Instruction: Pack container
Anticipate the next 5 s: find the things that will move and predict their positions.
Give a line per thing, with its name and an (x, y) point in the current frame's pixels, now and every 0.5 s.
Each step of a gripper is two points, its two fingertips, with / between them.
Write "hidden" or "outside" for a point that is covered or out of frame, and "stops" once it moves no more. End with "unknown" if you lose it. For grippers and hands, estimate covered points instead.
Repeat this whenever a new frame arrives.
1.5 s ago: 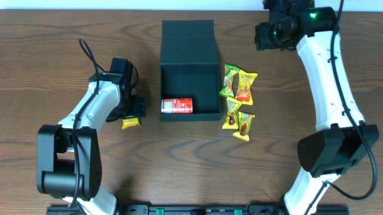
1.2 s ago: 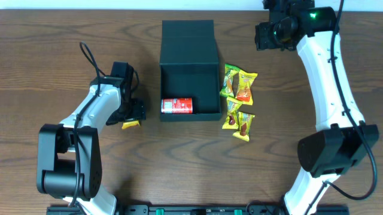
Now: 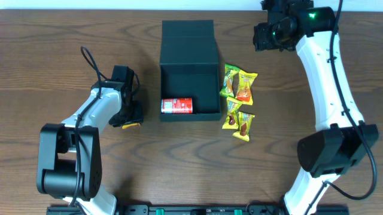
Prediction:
small yellow cracker packet: (130, 116) (130, 113) (167, 92) (186, 86) (181, 90) (179, 83) stops
robot's left gripper: (126, 122)/(138, 120) (126, 118)/(137, 116) (144, 77)/(154, 80) (190, 85)/(195, 97) (187, 77)/(193, 98) (162, 57)/(178, 69) (88, 50)/(113, 49) (81, 51)/(108, 49) stops
robot's right gripper: (254, 40)/(270, 39) (254, 41)/(270, 39) (260, 40)/(277, 38) (278, 39)/(296, 38) (291, 38)/(311, 39) (258, 42)/(275, 37) (193, 75)/(205, 64) (174, 84)/(190, 82) (163, 76)/(189, 81) (167, 80)/(193, 85) (171, 83)/(191, 87)

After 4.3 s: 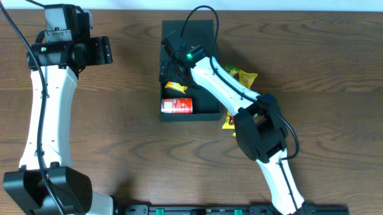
small yellow cracker packet: (178, 83) (178, 83) (179, 82) (187, 85) (195, 88) (197, 89) (198, 92) (200, 97) (202, 100) stops
robot's right gripper: (166, 77)/(191, 82) (168, 82)/(193, 87) (174, 84)/(193, 88) (183, 89)/(200, 88) (190, 95)/(207, 93) (192, 71)/(192, 71) (189, 78)/(189, 78) (195, 88)/(195, 88) (198, 88)/(198, 88) (192, 86)/(192, 86) (191, 90)/(191, 90)

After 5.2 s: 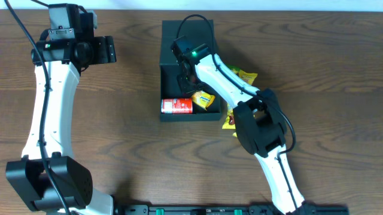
robot's right gripper: (192, 91)/(192, 91) (193, 92)/(193, 92) (189, 95)/(189, 95) (204, 83)/(204, 83) (208, 85)/(208, 85) (211, 91)/(211, 91) (214, 96)/(214, 96) (211, 96)/(211, 96) (204, 81)/(205, 80) (199, 90)/(207, 85) (200, 93)/(205, 88)

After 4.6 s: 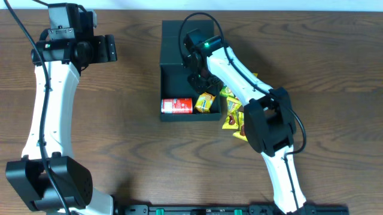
green candy packet: (229, 81) (229, 81) (229, 81) (229, 81) (229, 81) (229, 81) (229, 81) (229, 81) (229, 81) (221, 76) (207, 68)
robot's right gripper: (199, 91)/(207, 86) (203, 91)/(203, 91) (204, 88)/(204, 88) (208, 94)/(208, 94) (207, 99)/(207, 99) (207, 100)/(212, 97) (199, 72)/(214, 65) (228, 77)/(243, 73) (225, 80)/(235, 79) (228, 85)/(229, 85) (229, 63)/(229, 63)

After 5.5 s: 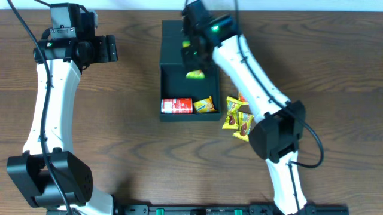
green candy packet: (193, 60) (179, 78) (178, 83) (178, 85) (178, 86) (178, 86) (178, 86) (178, 86) (178, 86) (177, 86) (175, 86)
yellow and orange candy packet: (246, 88) (246, 88) (246, 88) (246, 88) (246, 88) (235, 84) (216, 77) (197, 71) (195, 79) (191, 83) (187, 84)
robot's right gripper: (193, 65)/(193, 65) (179, 84)/(179, 84) (171, 87)/(185, 84) (202, 71)/(218, 69) (239, 88)/(254, 87) (248, 91)/(249, 91) (243, 61)/(243, 61) (197, 76)/(197, 76) (198, 87)/(198, 87) (194, 91)/(194, 91) (187, 92)/(190, 91)

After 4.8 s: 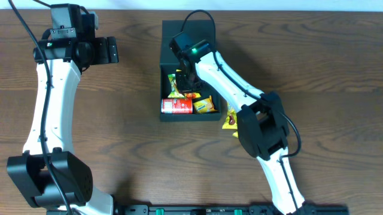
robot's right gripper: (189, 91)/(189, 91) (185, 93)/(195, 91) (188, 90)/(197, 89) (201, 73)/(201, 73) (199, 91)/(199, 91) (188, 95)/(188, 95) (181, 79)/(181, 79) (179, 97)/(179, 97) (175, 97)/(175, 97) (173, 97)/(173, 97) (169, 84)/(169, 84)

